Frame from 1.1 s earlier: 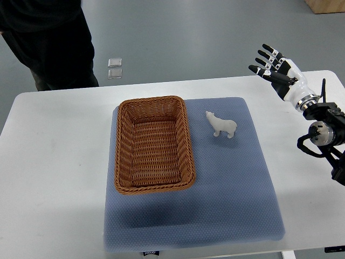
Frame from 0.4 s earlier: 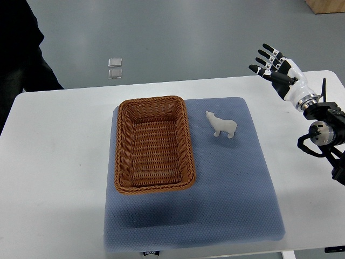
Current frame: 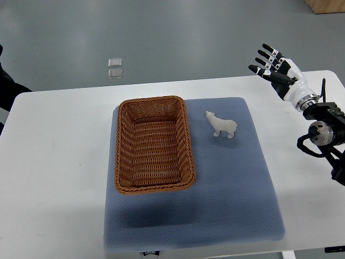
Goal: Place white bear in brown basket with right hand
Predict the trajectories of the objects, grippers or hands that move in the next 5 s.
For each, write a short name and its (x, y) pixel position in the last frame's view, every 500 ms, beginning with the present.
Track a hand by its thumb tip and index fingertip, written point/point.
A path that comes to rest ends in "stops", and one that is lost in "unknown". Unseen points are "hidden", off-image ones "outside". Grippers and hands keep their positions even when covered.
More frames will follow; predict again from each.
white toy bear: (222, 125) (222, 125) (222, 125) (222, 125) (222, 125) (221, 124) (218, 117) (215, 111) (189, 124) (161, 139) (153, 136)
right robot hand: (250, 67)/(264, 45) (249, 66)/(263, 44) (240, 73)/(250, 46) (231, 94)/(233, 62) (230, 119)/(223, 88) (229, 139)/(214, 109) (225, 128)/(217, 102) (221, 117)/(219, 94) (197, 123)/(187, 101) (172, 131)/(152, 110) (175, 120)/(152, 89)

